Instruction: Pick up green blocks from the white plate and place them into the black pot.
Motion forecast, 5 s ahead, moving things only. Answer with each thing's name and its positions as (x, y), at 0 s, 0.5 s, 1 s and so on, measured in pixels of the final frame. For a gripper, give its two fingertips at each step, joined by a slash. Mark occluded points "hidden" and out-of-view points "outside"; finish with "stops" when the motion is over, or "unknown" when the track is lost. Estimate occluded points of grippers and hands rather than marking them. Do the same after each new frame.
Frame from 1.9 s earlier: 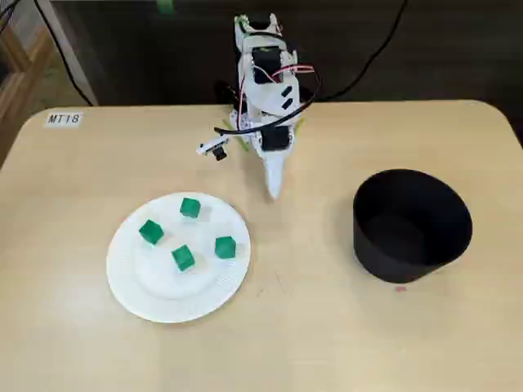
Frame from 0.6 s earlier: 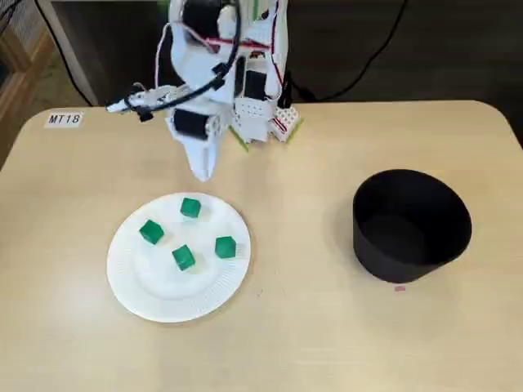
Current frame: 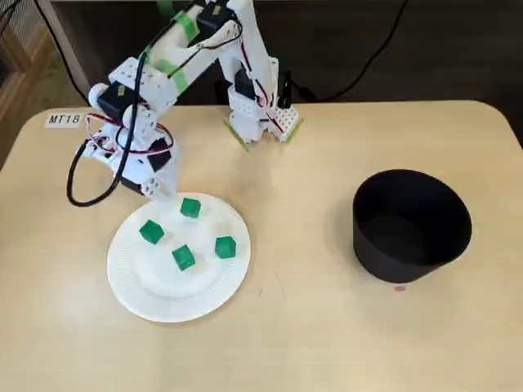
green block: (151, 232) (154, 231) (157, 229) (213, 222) (347, 204) (402, 204) (401, 238) stops
gripper: (176, 193)/(176, 193) (170, 194)/(144, 228) (164, 215)/(137, 246) (162, 230)/(154, 238) (275, 217)/(273, 222) (411, 204)/(420, 205) (398, 204)/(443, 212) (280, 215)/(280, 215) (192, 217)/(192, 217) (191, 229)/(160, 251) (196, 244)/(165, 272)

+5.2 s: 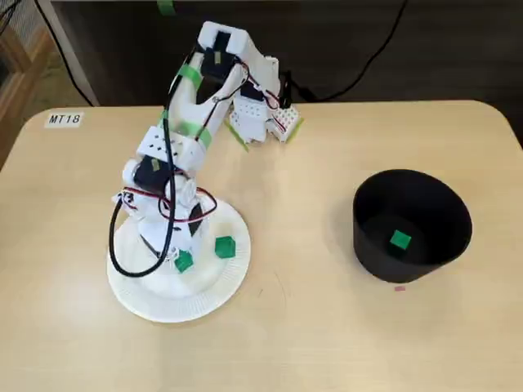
green block: (400, 241) (400, 241) (400, 241) (400, 241) (394, 248) (389, 256) stops
green block: (182, 260) (159, 256) (461, 176) (415, 219) (404, 227) (394, 236) stops
green block: hidden (190, 208) (190, 208) (190, 208) (190, 208) (190, 208) (190, 208) (190, 208) (190, 208) (221, 206) (298, 201)
gripper: (196, 253)/(183, 264) (170, 263)/(161, 272) (451, 187)/(467, 188) (424, 218)/(436, 220) (399, 209)/(409, 212) (233, 197)/(233, 197) (208, 175)/(208, 176) (199, 174)/(188, 223) (193, 186)/(181, 226) (198, 193)/(187, 227) (199, 202)/(195, 213)

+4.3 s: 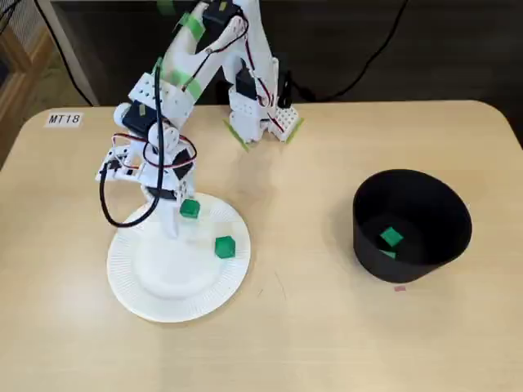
green block: (190, 208) (268, 203) (345, 198) (422, 193) (420, 206) (414, 225) (407, 222) stops
gripper: (195, 192)/(182, 229) (199, 200)/(195, 210) (184, 231)/(179, 240) (423, 201)/(433, 200) (424, 206)/(435, 206) (404, 210)/(412, 211) (226, 212)/(226, 212) (221, 227)/(221, 227) (227, 225)/(222, 256) (231, 226)/(227, 258) (226, 235)/(221, 263)

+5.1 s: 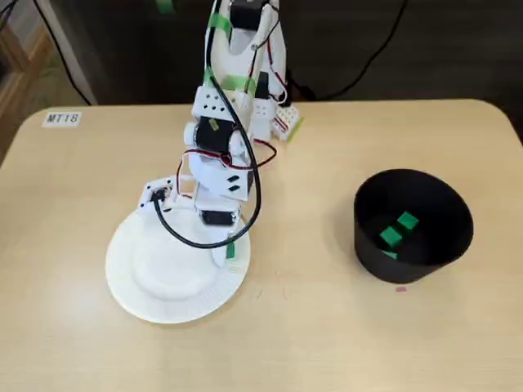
green block: (225, 247) (282, 211) (339, 175) (418, 159) (411, 176) (416, 211) (424, 239) stops
gripper: (226, 236)/(222, 264) (221, 240)/(219, 250) (267, 214)/(268, 211) (426, 165)/(433, 157) (421, 185)/(429, 178) (406, 185)/(461, 157) (403, 193)/(430, 183) (310, 137)/(310, 137) (289, 110)/(289, 110) (279, 201)/(279, 201) (276, 204)/(276, 204)

